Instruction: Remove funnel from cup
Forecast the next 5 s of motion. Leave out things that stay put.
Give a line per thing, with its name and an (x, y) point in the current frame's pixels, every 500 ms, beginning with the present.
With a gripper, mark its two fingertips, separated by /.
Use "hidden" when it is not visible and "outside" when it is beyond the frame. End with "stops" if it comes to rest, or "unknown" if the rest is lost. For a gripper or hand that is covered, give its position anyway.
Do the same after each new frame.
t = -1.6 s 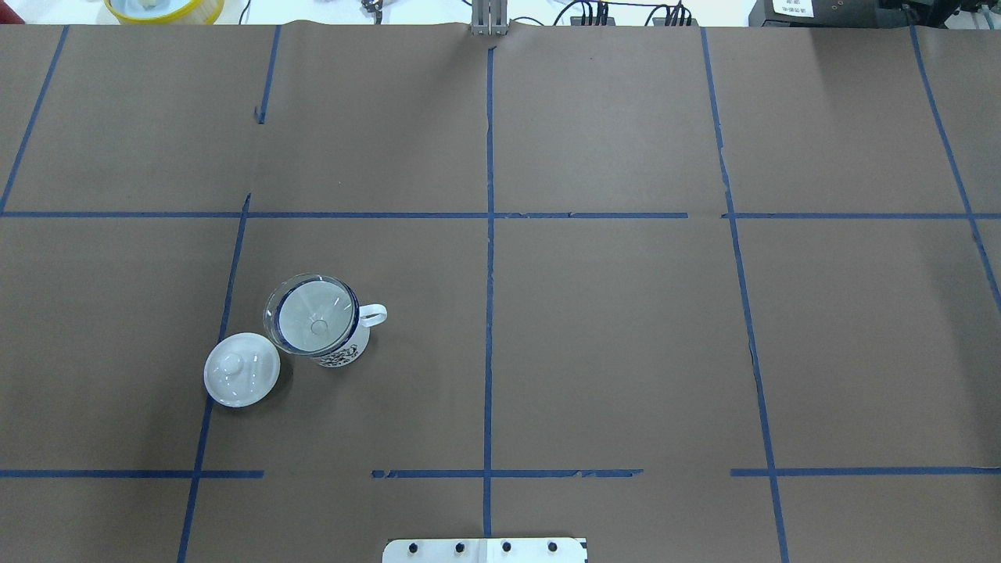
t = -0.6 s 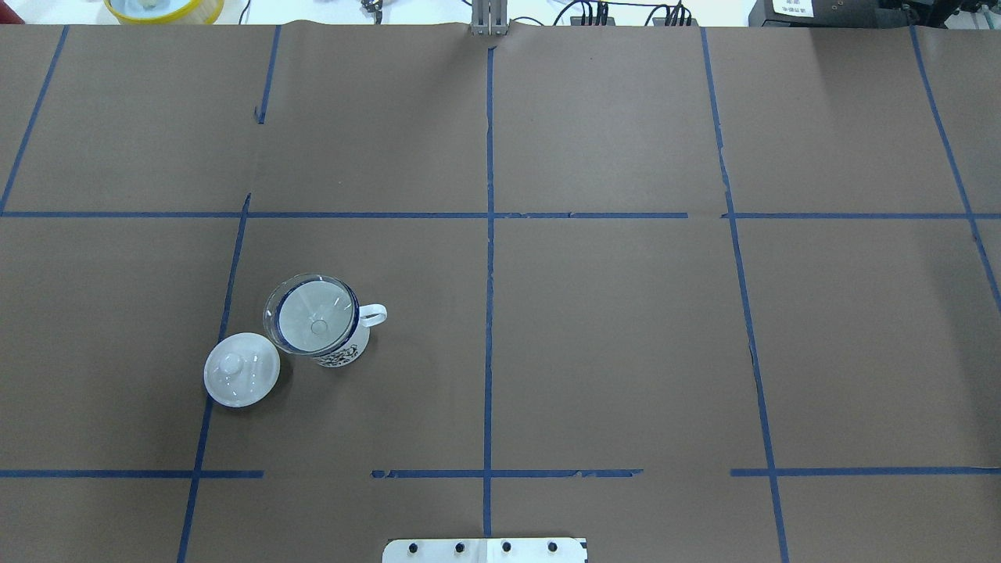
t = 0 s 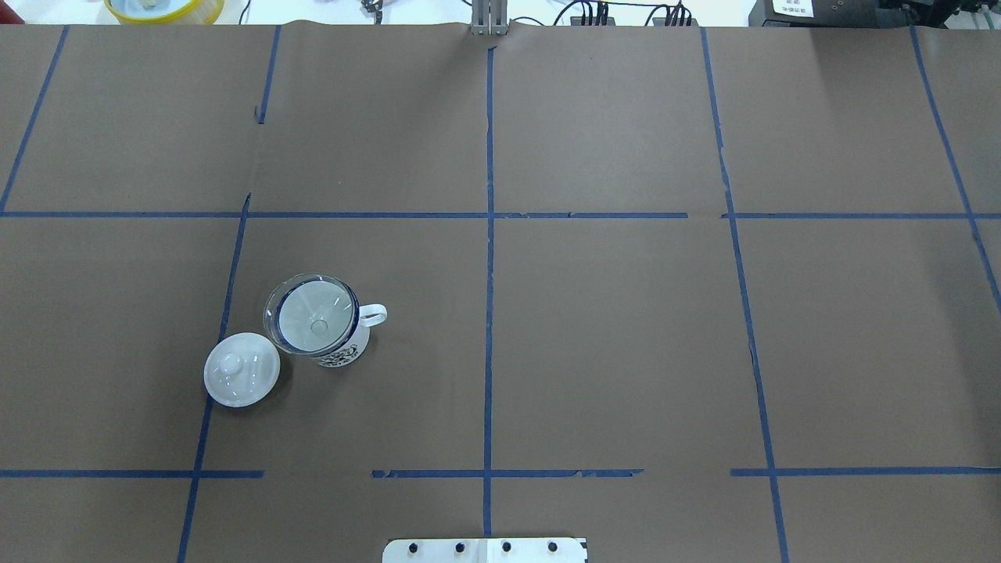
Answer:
clear glass funnel: (313, 316) (313, 316) (313, 316) (313, 316) (312, 316) (310, 317) (299, 303) (279, 233) (292, 114) (308, 66) (331, 75)
robot's left gripper: outside outside/(50, 171) (217, 219)/(281, 217) (321, 291)/(383, 285) (332, 306)/(378, 302) (342, 311)/(346, 311) (347, 294)/(349, 294) (305, 198)/(307, 198) (307, 73)/(309, 71) (314, 25)/(314, 23) (339, 53)/(340, 51)

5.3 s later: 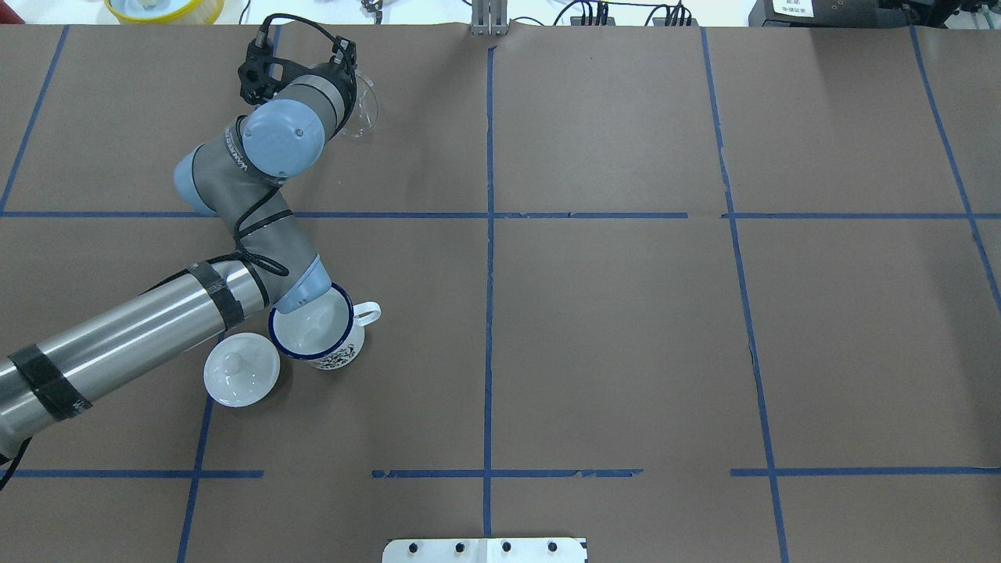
robot's left gripper: (347, 71)/(348, 66) (344, 81)/(356, 53) (285, 98)/(327, 62) (77, 154)/(149, 146) (66, 280)/(137, 286) (152, 349)/(215, 351) (184, 353)/(244, 355) (199, 363)/(253, 365) (216, 364)/(250, 365) stops

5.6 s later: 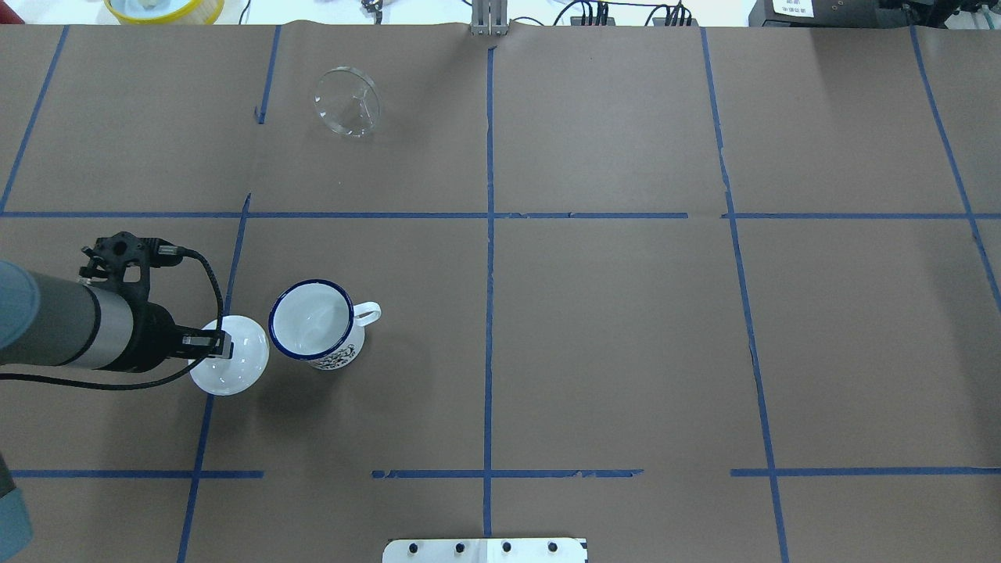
white lid with knob: (228, 355) (268, 334) (294, 321) (302, 318) stops
robot's left gripper: (201, 348)/(225, 348) (208, 335)/(235, 335) (283, 309)/(309, 307) (282, 308)/(308, 307) (285, 308)/(311, 307) (286, 309)/(311, 309) (288, 310)/(314, 309) (289, 310)/(314, 309) (269, 305)/(320, 303) (152, 230)/(219, 243) outside

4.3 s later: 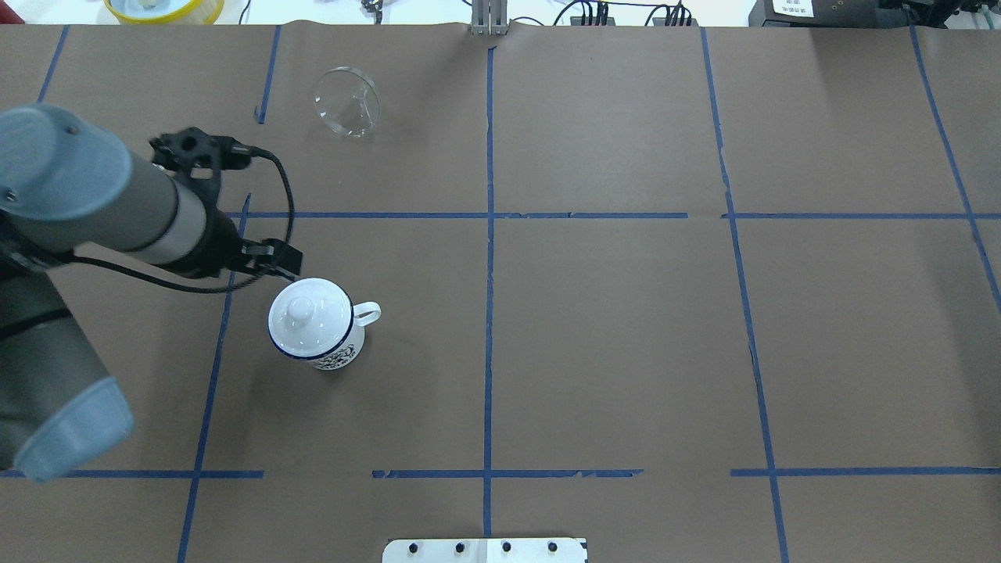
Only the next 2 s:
robot's left gripper: (224, 272)/(291, 276) (7, 196)/(72, 212) outside outside outside

